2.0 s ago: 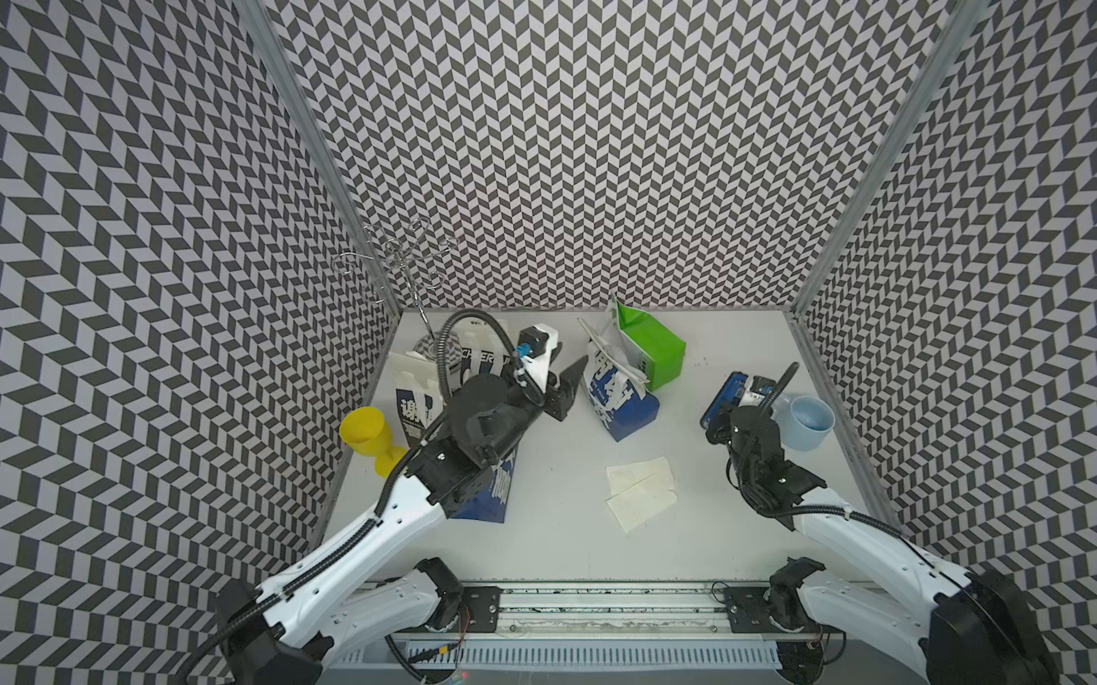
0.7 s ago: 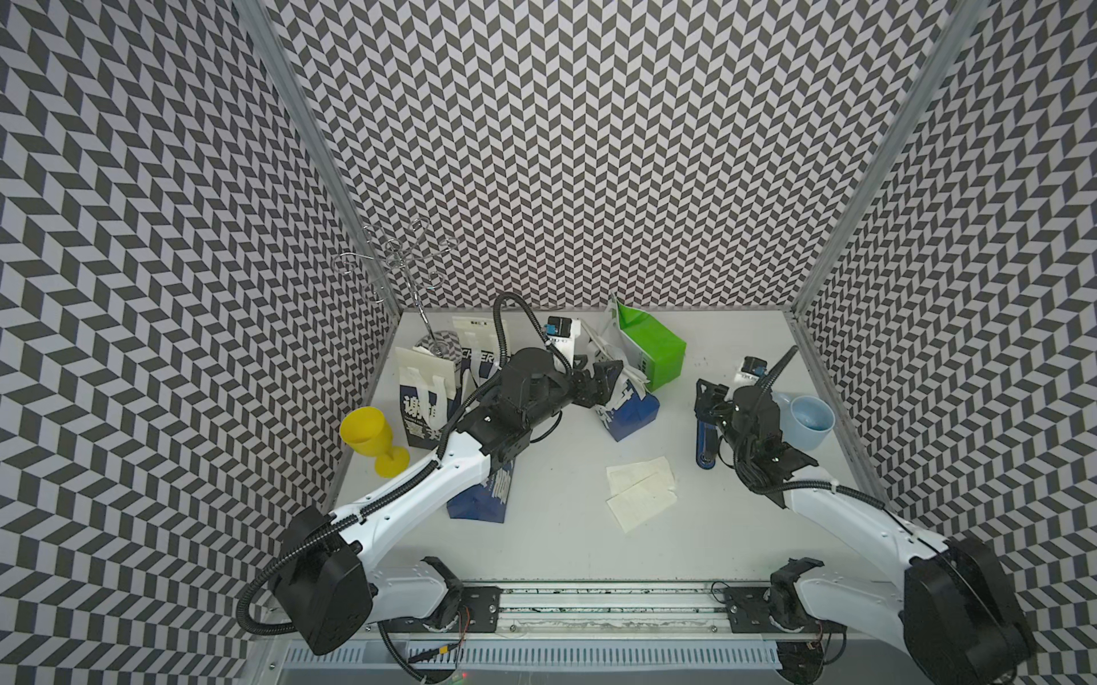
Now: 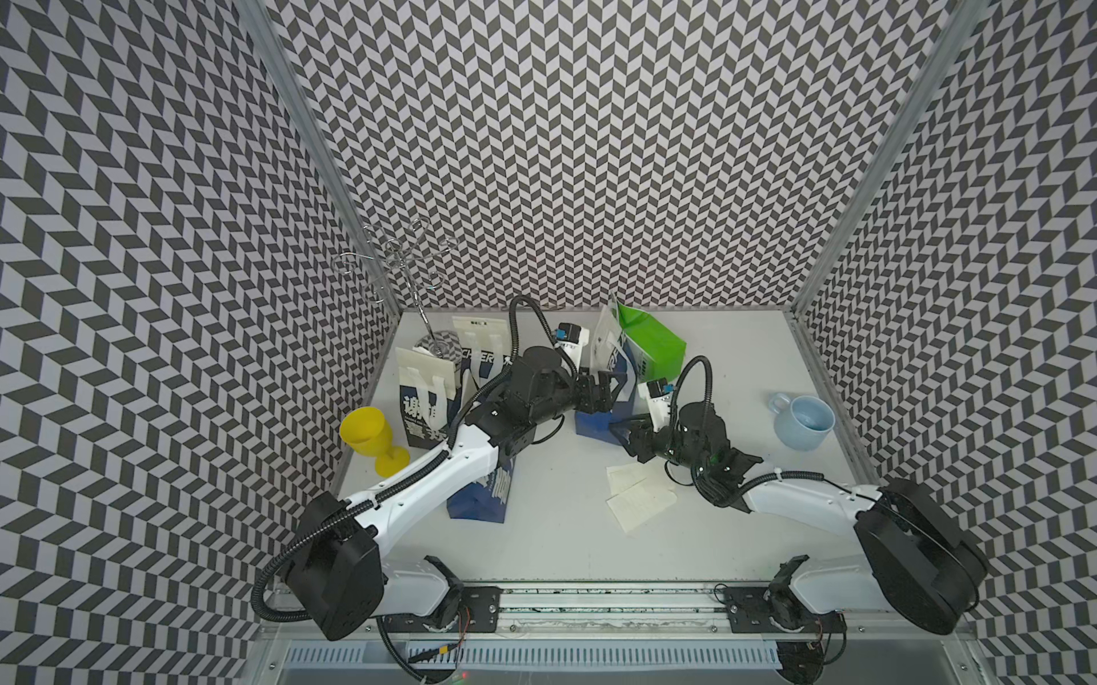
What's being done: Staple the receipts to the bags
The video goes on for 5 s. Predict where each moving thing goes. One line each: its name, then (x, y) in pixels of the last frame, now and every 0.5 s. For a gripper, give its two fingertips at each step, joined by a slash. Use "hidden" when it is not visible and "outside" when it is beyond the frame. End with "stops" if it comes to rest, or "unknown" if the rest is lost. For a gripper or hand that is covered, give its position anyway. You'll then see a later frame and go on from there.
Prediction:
blue and white bag: (605, 382) (605, 380) (601, 385) (598, 390) (596, 393) (596, 395) (588, 405) stops
paper receipt: (643, 503) (643, 503) (643, 503) (640, 503) (635, 497) (629, 485) (608, 399) (600, 380) stops
robot's left gripper: (594, 371)/(625, 377) (586, 374)/(599, 377) (587, 381)/(588, 381) (574, 388)/(575, 389) (573, 388)/(574, 388) (576, 390)/(577, 391) (566, 388)/(580, 395) (557, 364)/(577, 377) (577, 354)/(596, 365) (590, 361)/(605, 372) (599, 365)/(605, 370)
robot's right gripper: (610, 424)/(621, 418) (631, 406)/(646, 402) (636, 471)/(654, 466) (618, 515)/(645, 495) (620, 512)/(636, 499) (631, 495)/(632, 494) (617, 391)/(617, 391) (593, 384)/(593, 384) stops

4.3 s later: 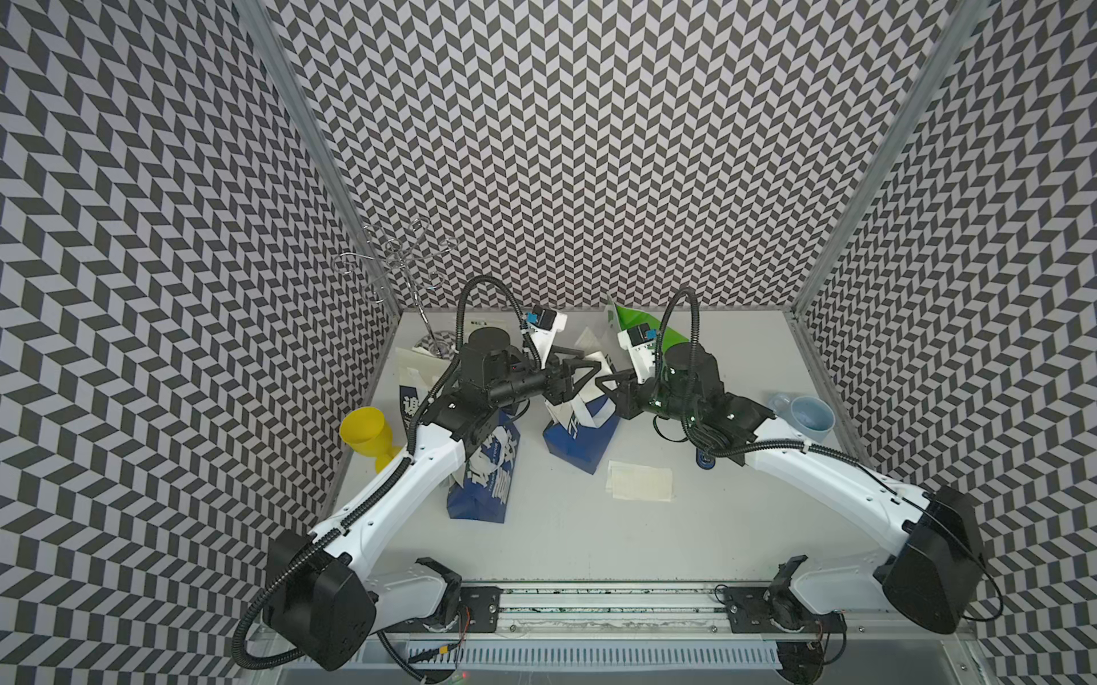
paper receipt: (593, 380) (597, 381) (600, 383) (605, 401) (612, 457) (612, 466) (606, 465) (598, 434) (592, 404) (588, 396) (585, 395)
robot's left gripper: (585, 355)/(600, 366) (594, 364)/(607, 373) (604, 368)/(604, 368) (603, 396)/(603, 396) (607, 452)/(607, 453) (603, 470)/(604, 471) (600, 470)/(600, 471) (568, 390)/(590, 427) (510, 329)/(540, 340) (540, 354)/(565, 371) (541, 359)/(564, 374)
robot's right gripper: (595, 381)/(595, 381) (594, 380)/(594, 380) (590, 383)/(596, 380) (620, 404)/(635, 380) (617, 468)/(618, 437) (611, 484)/(610, 454) (609, 483)/(608, 472) (601, 437)/(601, 437) (587, 380)/(587, 380) (578, 394)/(578, 394) (571, 385)/(571, 384)

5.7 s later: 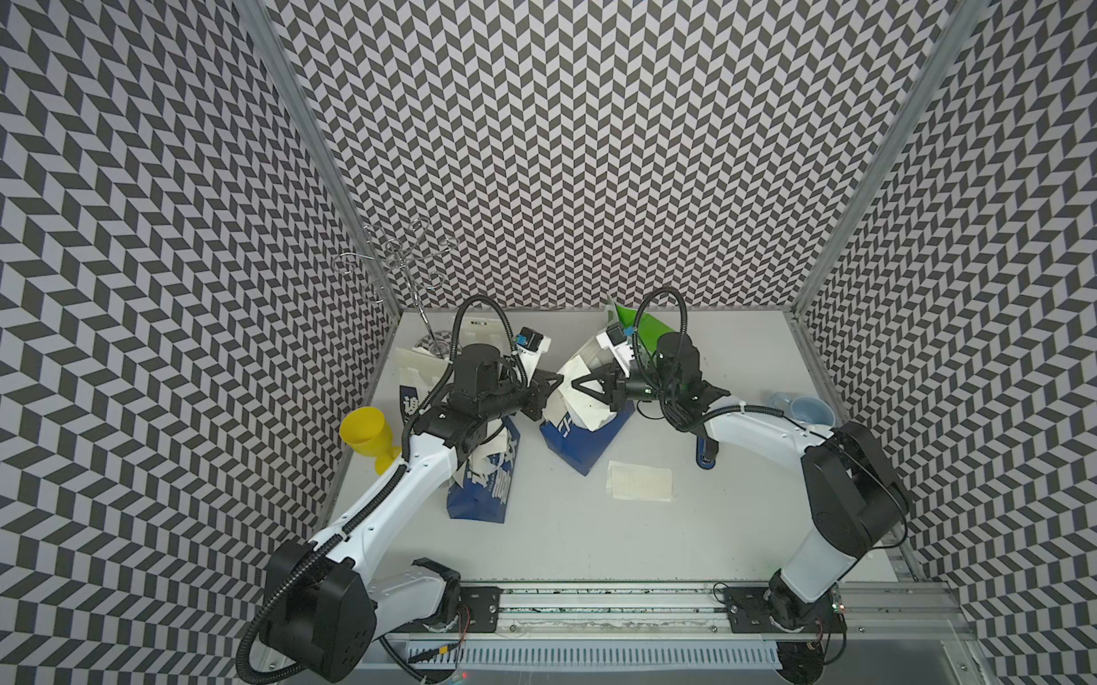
blue stapler: (706, 435) (706, 435) (706, 435) (706, 435) (696, 366) (613, 340) (594, 339) (594, 340) (595, 339) (602, 342) (598, 348)
paper receipt: (586, 394) (586, 394) (591, 399) (593, 402) (597, 407) (606, 413) (609, 416) (610, 417) (612, 420) (612, 418) (610, 406)
robot's left gripper: (561, 378)/(563, 379) (567, 377)/(568, 377) (578, 382)/(579, 383) (578, 387)/(578, 387) (582, 389)/(583, 390) (595, 391)/(596, 392) (595, 390)/(596, 391) (595, 388)/(595, 389) (595, 389)/(596, 390) (594, 382)/(595, 382) (590, 373)/(591, 373)
robot's right gripper: (571, 383)/(571, 383) (607, 366)/(624, 359) (696, 407)/(724, 412) (704, 434)/(714, 436) (702, 375)/(712, 378) (608, 326)/(616, 326) (596, 328)/(604, 328) (593, 338)/(602, 337) (594, 342)/(605, 340) (599, 347)/(610, 345) (594, 355)/(605, 352)

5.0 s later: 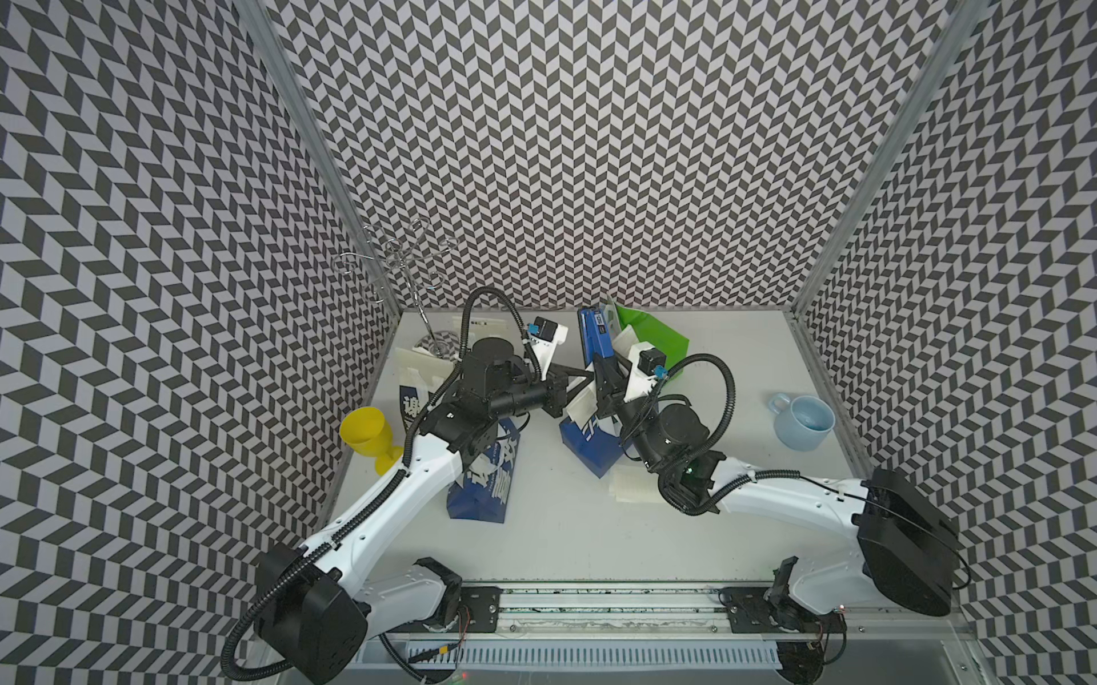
blue stapler: (598, 348) (594, 382) (587, 398) (602, 445) (606, 452) (610, 460) (614, 462) (617, 442) (620, 421) (669, 399) (717, 376)
blue and white bag: (605, 411) (616, 422) (591, 421) (608, 495) (608, 490) (607, 484) (607, 477) (608, 466) (609, 456) (603, 429) (597, 403)
paper receipt: (610, 406) (620, 420) hidden (609, 473) hidden hidden hidden hidden (615, 444) (607, 412) (599, 380)
robot's left gripper: (590, 373)/(591, 373) (587, 389)/(587, 390) (583, 401)/(584, 402) (597, 442)/(597, 444) (608, 457)/(609, 458) (609, 458)/(609, 460) (607, 445)/(607, 447) (604, 416)/(605, 417) (610, 412)/(611, 413) (615, 407)/(615, 408) (603, 392)/(604, 393)
robot's right gripper: (594, 355)/(605, 352) (589, 407)/(611, 395) (637, 381)/(669, 354) (607, 458)/(617, 411) (600, 494)/(599, 448) (595, 480)/(596, 456) (602, 460)/(615, 412) (631, 422)/(644, 401) (615, 443)/(628, 425) (612, 411)/(620, 404) (682, 361)/(695, 359)

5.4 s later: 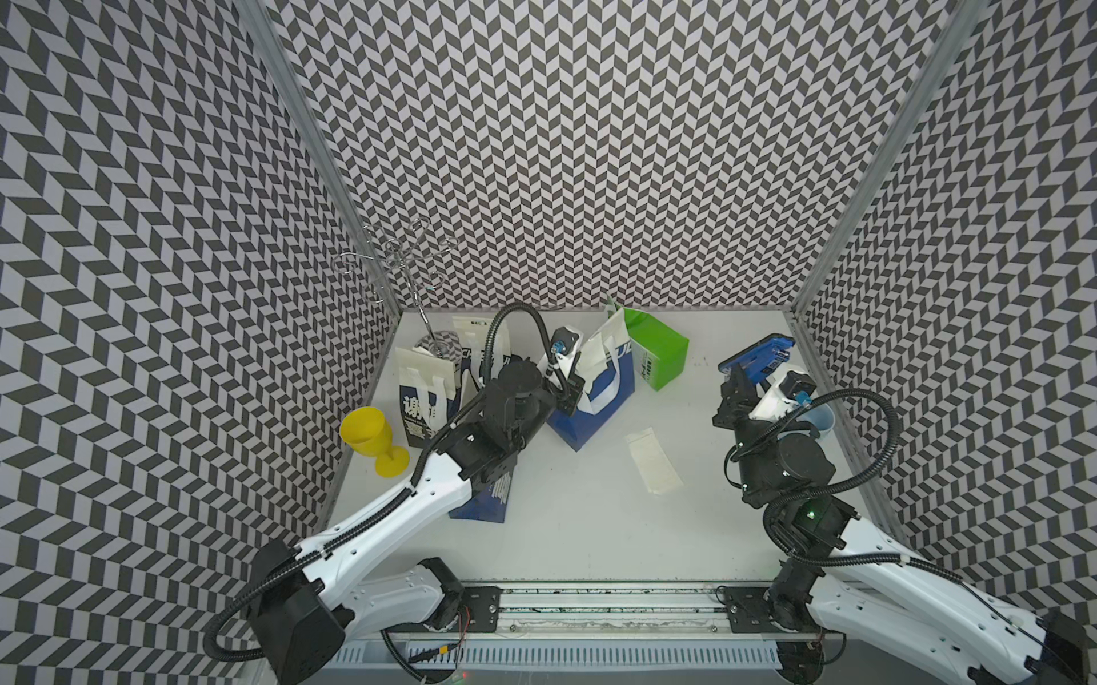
blue stapler: (756, 358) (745, 359) (724, 361) (713, 363) (712, 365) (713, 368) (720, 371) (725, 372) (726, 373) (725, 374) (715, 378)
blue and white bag: (593, 382) (567, 348) (560, 341) stops
paper receipt: (593, 354) (568, 316) (552, 314) stops
robot's left gripper: (575, 352)/(577, 353) (569, 312)/(575, 314) (495, 247)/(545, 245) (463, 325)/(495, 301) (466, 322)/(498, 298) (465, 312)/(496, 286) (477, 337)/(499, 304) (480, 318)/(500, 288) (482, 325)/(500, 303) (493, 312)/(493, 312) (488, 326)/(518, 314)
robot's right gripper: (737, 365)/(749, 368) (729, 366)/(741, 368) (710, 371)/(722, 371) (700, 375)/(712, 373) (699, 378)/(711, 376) (699, 379)/(711, 377) (707, 382)/(718, 380) (712, 386)/(724, 384) (713, 385)/(725, 384) (710, 386)/(723, 385) (702, 389)/(714, 387)

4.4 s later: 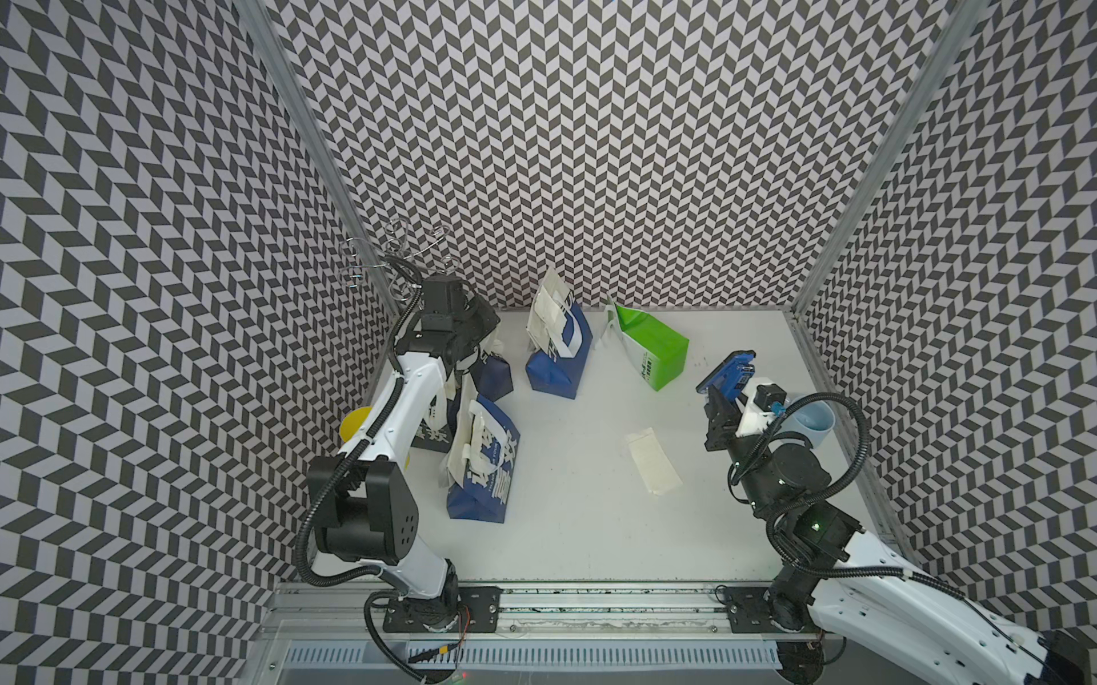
blue stapler: (727, 373) (717, 377) (713, 378) (710, 380) (713, 390) (717, 415) (708, 435) stops
navy and white bag: (485, 363) (486, 363) (487, 363) (488, 360) (509, 301) (591, 321) (612, 400) (594, 419) (587, 417) (579, 416) (577, 416)
robot's left gripper: (491, 314)/(493, 313) (490, 321)/(514, 311) (466, 338)/(502, 321) (484, 342)/(484, 341) (511, 279)/(512, 280) (583, 300)/(583, 301) (576, 397)/(577, 397) (570, 413)/(571, 414) (570, 405)/(580, 412) (576, 393)/(587, 401) (572, 386)/(583, 392)
robot's right gripper: (712, 386)/(724, 384) (703, 389)/(715, 387) (701, 390)/(713, 388) (701, 390)/(713, 388) (697, 396)/(709, 396) (711, 426)/(720, 430) (703, 427)/(711, 432) (687, 418)/(714, 426) (651, 480)/(680, 475) (657, 475)/(668, 473) (647, 486)/(667, 479)

